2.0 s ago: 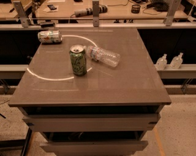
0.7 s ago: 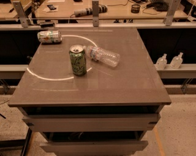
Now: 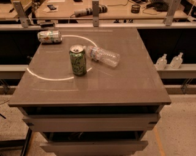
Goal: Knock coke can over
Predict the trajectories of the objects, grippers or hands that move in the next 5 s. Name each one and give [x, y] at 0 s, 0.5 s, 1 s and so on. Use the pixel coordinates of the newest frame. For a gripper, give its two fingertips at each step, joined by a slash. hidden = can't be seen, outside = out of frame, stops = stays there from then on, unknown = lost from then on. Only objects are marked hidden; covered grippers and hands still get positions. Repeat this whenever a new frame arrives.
robot gripper: outside outside outside outside outside outside outside [182, 64]/[195, 53] [182, 65]/[195, 53] [187, 59]/[195, 46] [192, 52]/[195, 37]

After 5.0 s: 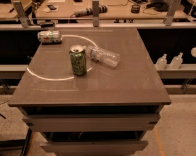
robot gripper: [192, 52]/[195, 37] [185, 57]/[195, 30] [179, 62]/[195, 23] [172, 67]/[192, 17] [166, 71]/[181, 15] [159, 72]/[167, 11] [151, 66]/[152, 7] [146, 60]/[141, 4] [145, 55]/[135, 3] [150, 50]/[134, 3] [152, 46]/[135, 5]

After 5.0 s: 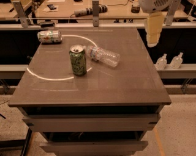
robot gripper: [152, 46]/[135, 5] [151, 43]/[137, 2] [144, 39]/[137, 1] [134, 35]/[136, 1] [124, 31]/[135, 2] [112, 29]/[127, 1] [104, 25]/[118, 0] [98, 24]/[113, 3] [101, 35]/[115, 11] [102, 45]/[118, 20] [98, 48]/[118, 27]

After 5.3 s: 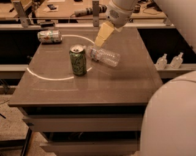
clear plastic water bottle: [103, 56] [103, 56] [103, 56] [103, 56] [103, 56] [103, 56] [103, 56] [103, 56] [102, 55] [107, 52] [115, 46]
robot gripper: [96, 49]/[119, 31] [95, 50]/[117, 34] [93, 51]/[115, 37] [92, 54]/[113, 40] [91, 58]/[112, 43] [92, 62]/[112, 47] [92, 66]/[113, 48] [97, 65]/[111, 50] [101, 62]/[108, 51] [105, 58]/[113, 48] [113, 53]/[122, 43]

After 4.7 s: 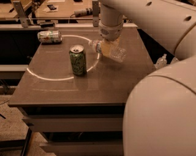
clear plastic water bottle: [108, 51] [118, 43] [128, 48] [138, 58] [145, 59] [153, 52] [164, 40] [166, 33] [155, 36] [144, 39] [147, 32]
robot gripper: [107, 57]/[115, 47] [116, 51]/[125, 41] [125, 57]/[136, 48] [135, 69]/[148, 61] [140, 71]/[154, 64] [147, 65]/[162, 57] [156, 54]/[173, 45] [158, 47]/[176, 39] [148, 50]/[165, 41] [139, 52]/[154, 44] [141, 45]/[156, 38]

